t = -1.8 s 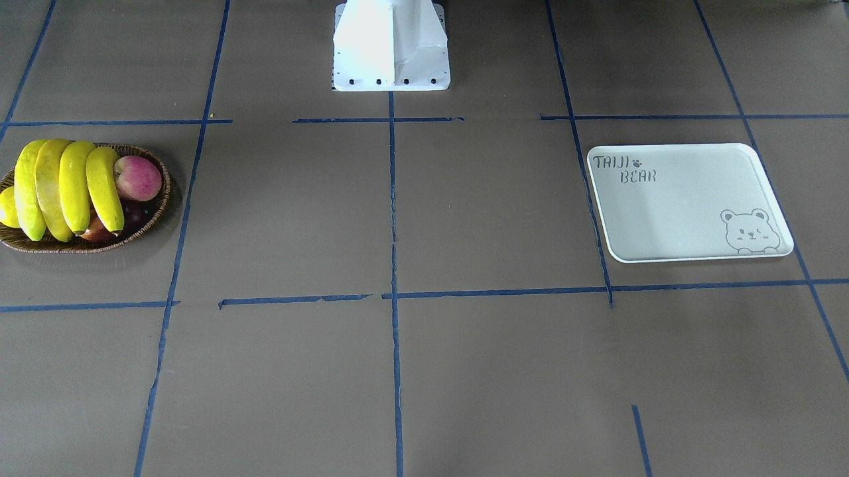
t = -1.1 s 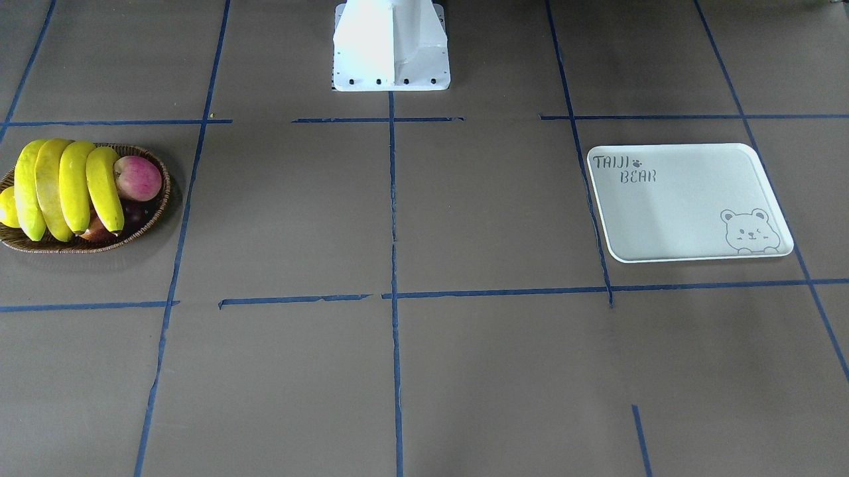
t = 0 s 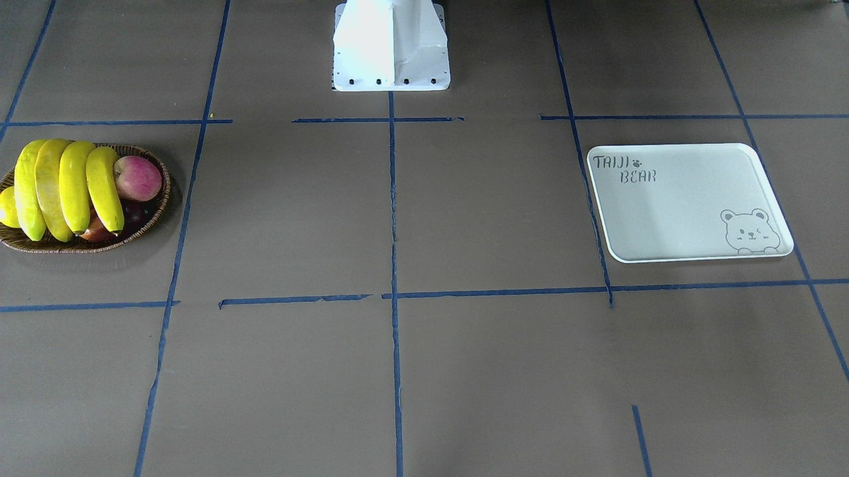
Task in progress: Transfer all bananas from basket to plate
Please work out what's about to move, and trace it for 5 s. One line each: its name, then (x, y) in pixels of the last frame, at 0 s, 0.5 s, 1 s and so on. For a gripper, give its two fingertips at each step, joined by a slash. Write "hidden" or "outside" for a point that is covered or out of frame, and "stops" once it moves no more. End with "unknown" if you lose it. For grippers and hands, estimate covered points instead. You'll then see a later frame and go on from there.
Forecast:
robot's right gripper: outside outside outside outside (24, 145)/outside (55, 151)/(12, 161) (64, 153)/(24, 162) (69, 153)/(32, 161) (65, 152)/(31, 159) (63, 151)/(31, 158) (69, 150)/(38, 157)

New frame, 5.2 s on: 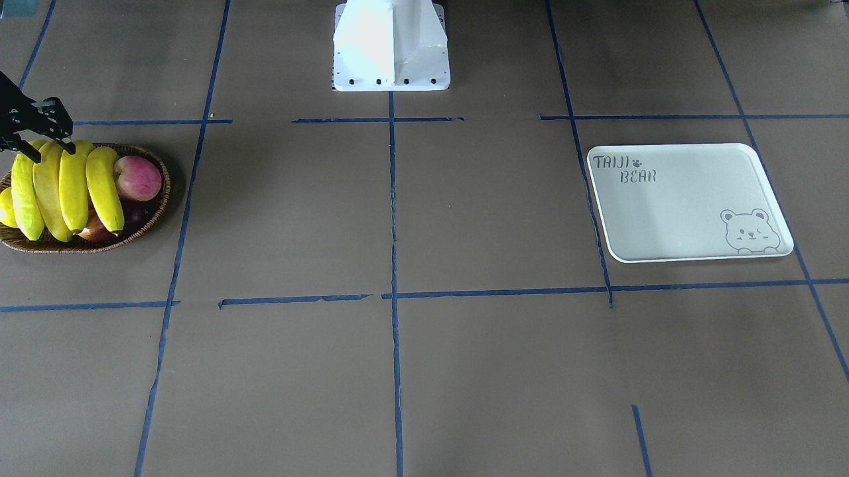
yellow banana: (74, 186) (74, 186) (74, 186) (74, 186) (74, 187) (73, 188) (70, 188) (60, 186) (51, 185) (124, 171) (267, 147)
robot's left gripper: outside outside outside outside outside outside outside outside outside outside (833, 195)/(800, 191)
robot's right gripper: (75, 151)/(43, 159) (82, 157)/(50, 166) (83, 159)/(54, 168) (84, 161)/(59, 168) (87, 162)/(62, 169) (86, 163)/(62, 169) (85, 163)/(64, 169) (74, 158)/(52, 165) (37, 152)/(15, 162) (117, 160)/(96, 171) (298, 135)/(278, 145)

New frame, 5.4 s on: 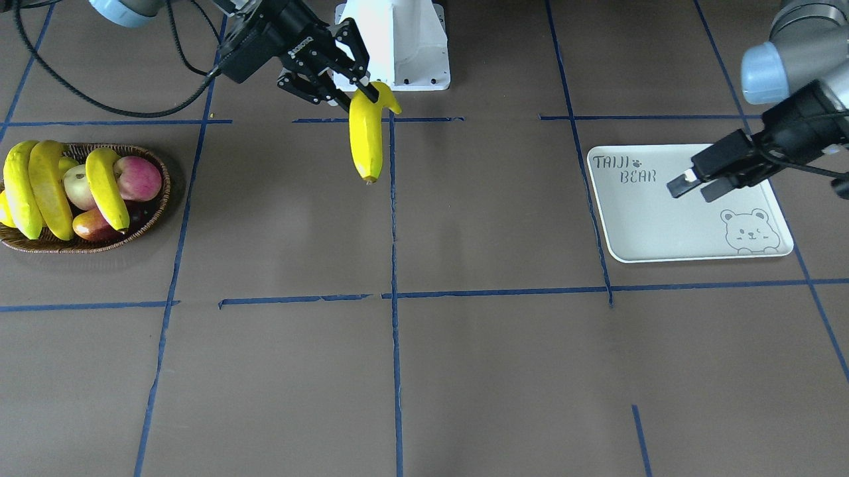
yellow banana: (369, 130) (389, 119) (410, 108) (428, 105) (445, 112) (462, 119) (554, 144) (653, 172) (742, 197) (746, 204) (749, 211)
robot's left gripper: (710, 197)/(679, 192) (554, 164)/(516, 154) (457, 127)/(413, 111) (422, 116)/(382, 99) (414, 120)/(398, 114) (445, 141)/(428, 137) (605, 198)/(591, 199) (717, 215)/(703, 220) (745, 222)/(731, 227) (772, 219)/(745, 225) (785, 205)/(741, 211)
robot's right gripper: (375, 99)/(356, 111) (417, 72)/(400, 85) (426, 64)/(409, 78) (428, 62)/(410, 76) (430, 51)/(407, 72) (433, 38)/(392, 75) (416, 54)/(373, 88) (369, 90)/(321, 114) (307, 117)/(254, 138) (290, 126)/(237, 145) (231, 142)/(177, 159)

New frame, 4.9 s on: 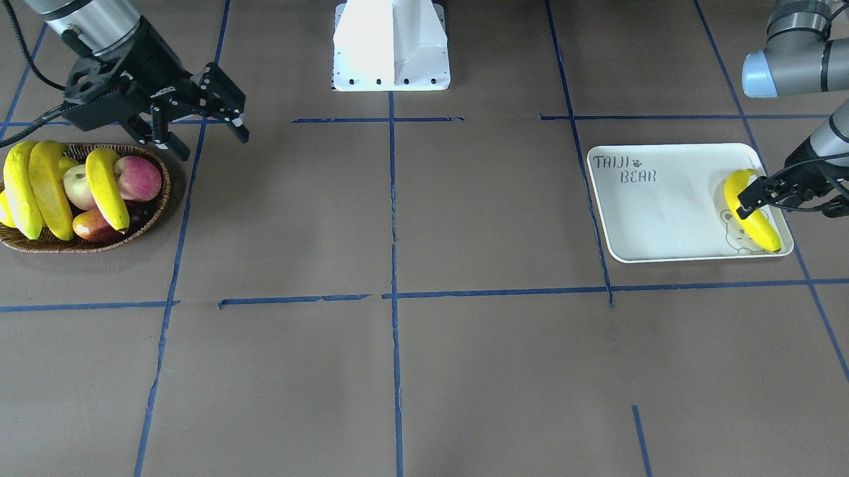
yellow banana: (106, 189) (106, 189) (106, 189) (106, 189) (106, 189) (106, 189) (105, 189) (85, 176) (88, 157) (164, 148) (262, 126)
robot's left gripper: (785, 209)/(742, 215) (773, 169)/(724, 177) (719, 164)/(671, 171) (690, 163)/(643, 170) (688, 162)/(641, 170) (688, 162)/(641, 169) (688, 161)/(641, 168) (688, 160)/(641, 167) (674, 160)/(627, 166) (587, 156)/(543, 158) (518, 148)/(479, 137)
robot's right gripper: (245, 139)/(191, 157) (145, 149)/(91, 163) (111, 145)/(57, 161) (130, 154)/(79, 168) (132, 154)/(82, 168) (128, 155)/(78, 168) (118, 160)/(90, 167) (89, 154)/(69, 159) (89, 124)/(69, 132) (205, 114)/(187, 124) (354, 85)/(337, 96)

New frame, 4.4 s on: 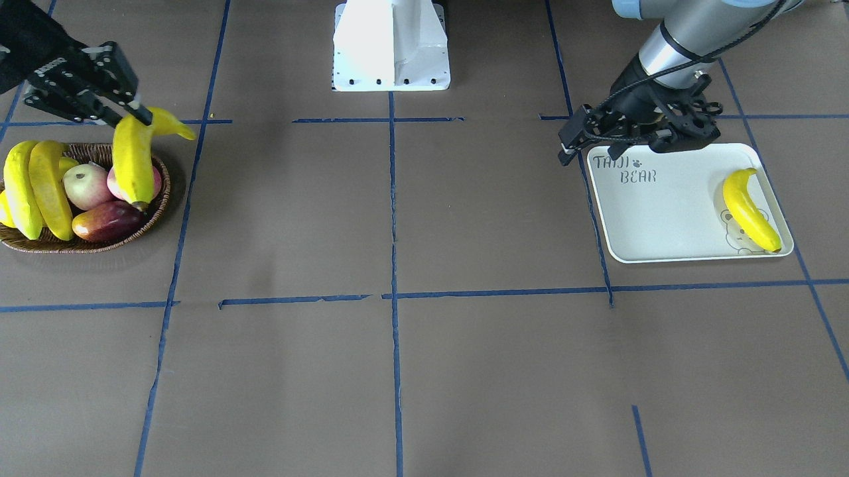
yellow banana: (138, 154) (236, 132) (334, 110) (388, 98) (390, 99) (393, 99) (481, 124) (576, 151) (672, 178) (698, 193) (709, 206)
robot's left gripper: (608, 157)/(563, 161) (538, 154)/(499, 146) (461, 134)/(419, 118) (421, 123)/(377, 104) (402, 113)/(364, 96) (387, 108)/(372, 101) (428, 144)/(414, 141) (595, 210)/(581, 212) (682, 200)/(669, 205) (717, 210)/(704, 216) (730, 209)/(692, 225)
robot's right gripper: (160, 120)/(141, 129) (328, 93)/(311, 103) (385, 70)/(369, 81) (395, 65)/(379, 77) (396, 64)/(379, 75) (402, 54)/(371, 77) (394, 40)/(351, 73) (336, 78)/(286, 99) (298, 104)/(245, 120) (292, 108)/(238, 123) (275, 116)/(220, 130)

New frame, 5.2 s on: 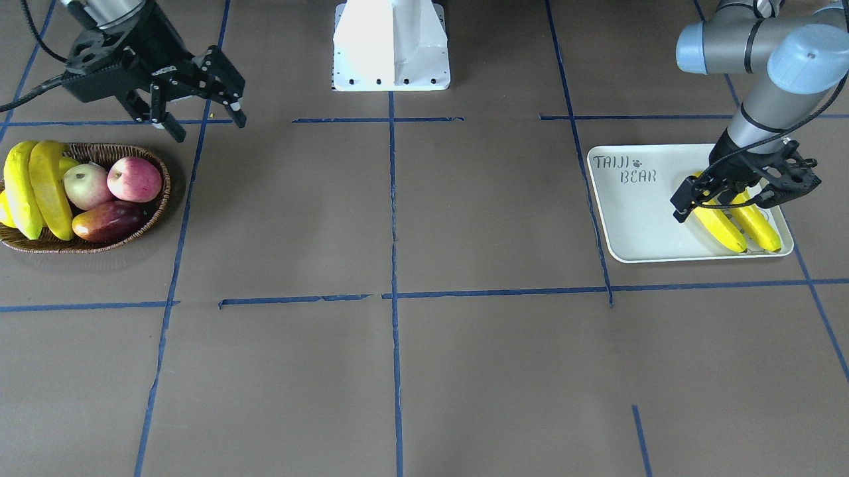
robot's left gripper: (721, 204)/(680, 219) (651, 191)/(611, 202) (573, 177)/(533, 185) (544, 173)/(504, 181) stops
robot's right gripper: (241, 125)/(185, 139) (109, 131)/(50, 146) (35, 123)/outside (13, 133)/outside (18, 143)/outside (19, 151)/outside (22, 156)/outside (27, 156)/outside (29, 156)/outside (33, 157)/outside (33, 159)/(5, 165)

